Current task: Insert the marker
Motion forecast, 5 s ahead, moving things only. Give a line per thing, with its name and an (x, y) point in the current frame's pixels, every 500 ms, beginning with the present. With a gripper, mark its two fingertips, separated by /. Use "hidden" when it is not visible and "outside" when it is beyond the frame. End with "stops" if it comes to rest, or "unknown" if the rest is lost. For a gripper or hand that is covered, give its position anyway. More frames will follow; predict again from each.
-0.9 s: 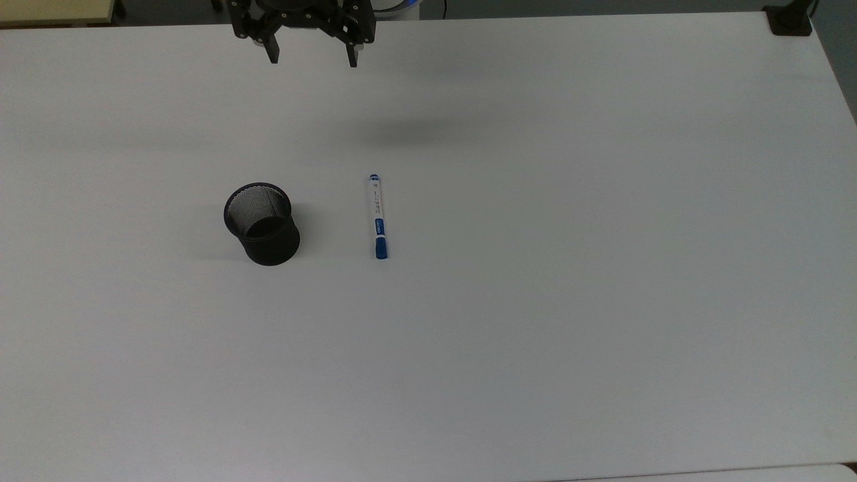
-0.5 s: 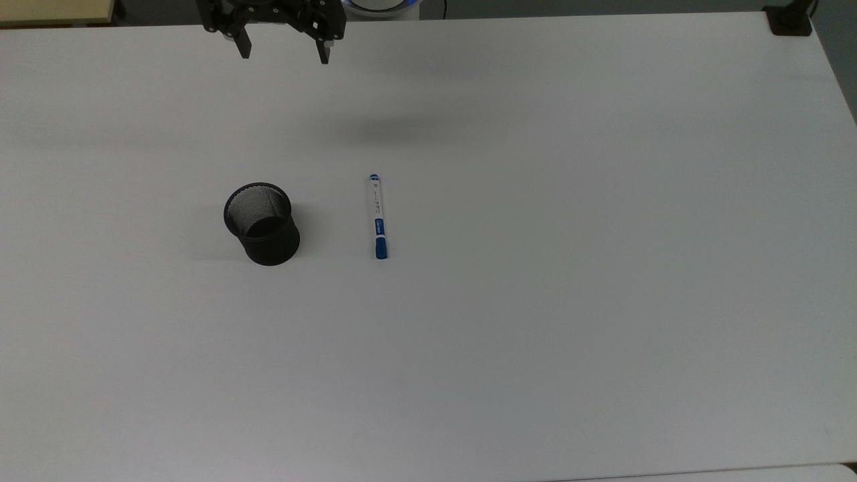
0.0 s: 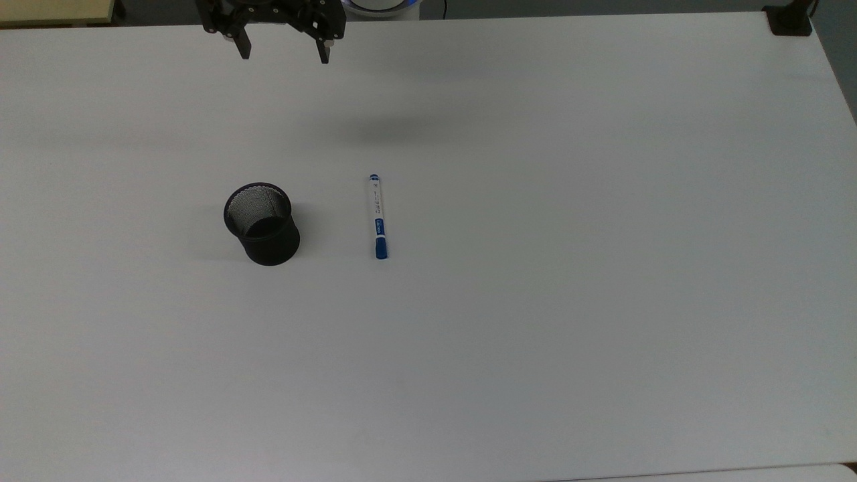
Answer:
blue and white marker: (378, 217) (378, 217) (378, 217) (378, 217) (378, 217) (384, 217) (388, 218) (371, 215) (271, 207) (232, 216) (241, 225)
gripper: (250, 53)/(321, 57) (278, 74)/(348, 73) (353, 126)/(413, 119) (362, 201)/(414, 196) (373, 232)/(410, 229) (378, 240)/(403, 238) (385, 241)/(395, 240) (373, 243)/(384, 242) (258, 213)/(272, 214) (201, 227)/(214, 230) (224, 231)/(236, 233)

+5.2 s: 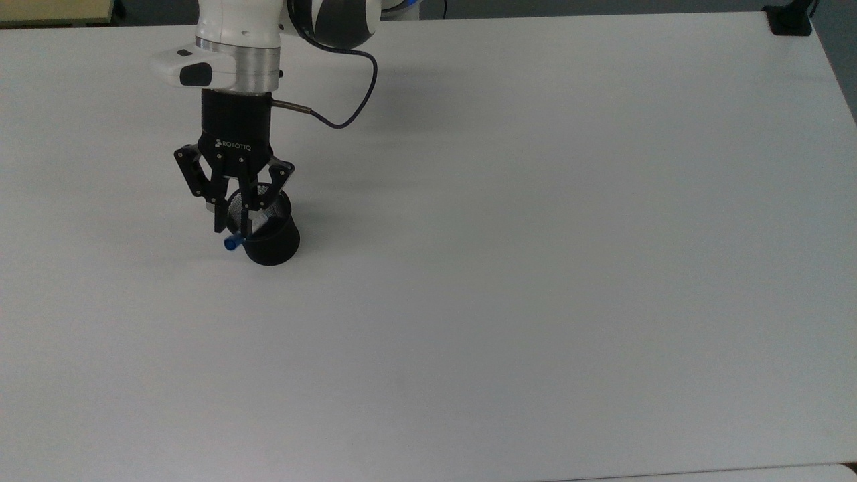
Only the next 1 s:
gripper: (223, 229)/(244, 233) (211, 206)/(278, 217) (282, 125)/(350, 133)

